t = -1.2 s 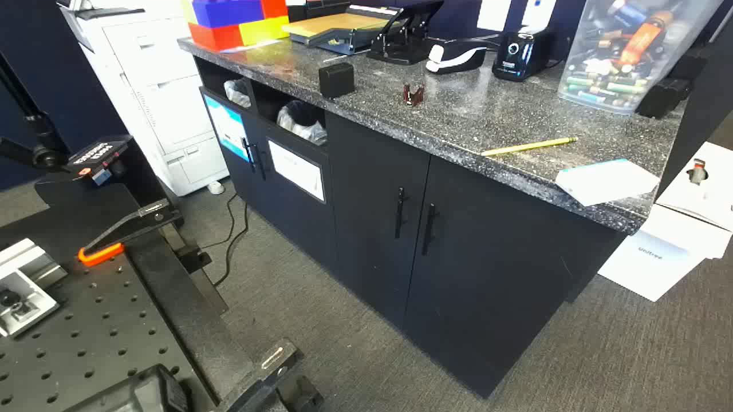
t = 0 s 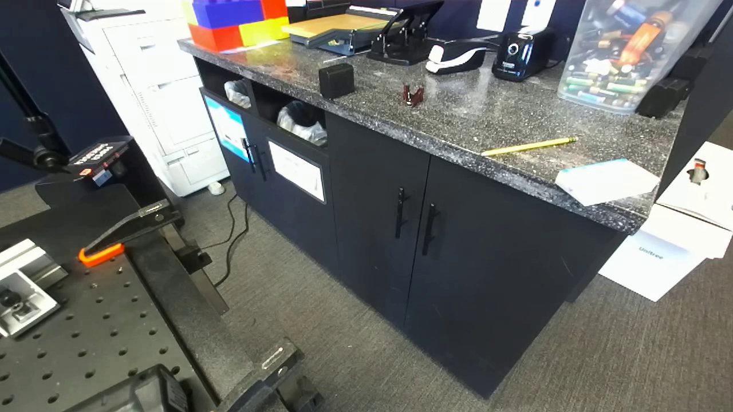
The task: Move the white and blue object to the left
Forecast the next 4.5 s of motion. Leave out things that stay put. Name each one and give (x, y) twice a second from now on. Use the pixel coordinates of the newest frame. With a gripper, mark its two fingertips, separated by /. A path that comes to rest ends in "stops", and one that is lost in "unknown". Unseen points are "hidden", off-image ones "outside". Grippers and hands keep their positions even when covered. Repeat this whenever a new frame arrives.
white and blue box: (607, 182) (607, 182) (607, 182) (607, 182) (607, 182) (607, 182) (607, 180) (563, 131) (484, 86) (434, 108)
gripper: outside (663, 62)/(562, 39) (667, 174)/(584, 135) (640, 181)/(576, 145) (612, 195)/(559, 160) (611, 208)/(561, 173) (596, 213)/(564, 190) (570, 155)/(539, 140) (464, 88)/(440, 80) (437, 126)/(415, 118)

